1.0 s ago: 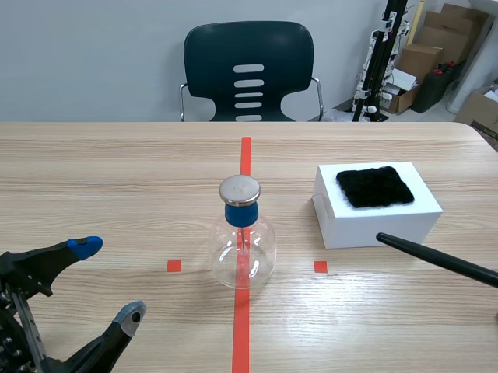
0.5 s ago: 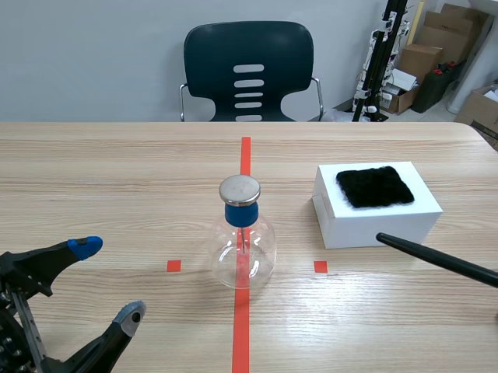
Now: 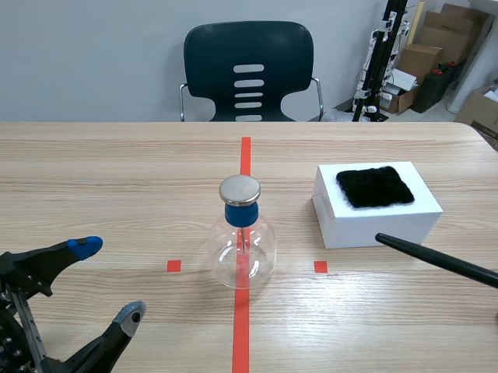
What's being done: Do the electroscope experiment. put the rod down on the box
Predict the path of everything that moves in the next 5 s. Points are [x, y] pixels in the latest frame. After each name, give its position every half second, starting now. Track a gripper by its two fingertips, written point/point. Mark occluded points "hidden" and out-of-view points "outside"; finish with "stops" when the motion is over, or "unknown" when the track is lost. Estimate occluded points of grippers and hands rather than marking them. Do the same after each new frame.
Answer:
black rod with red band: [455, 266] [481, 147] hidden hidden [489, 161] [487, 171] [479, 195] [472, 215] [466, 213] [463, 223] [463, 228]
robot's right gripper: outside outside outside outside outside outside outside outside outside [493, 269]/outside [494, 276]/outside

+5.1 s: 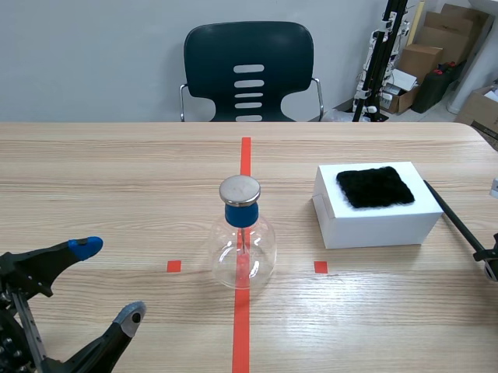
robot's right gripper: [494, 276]/outside [489, 272]/outside [471, 269]/outside [484, 219]/outside [494, 145]/outside [496, 138]/outside stops

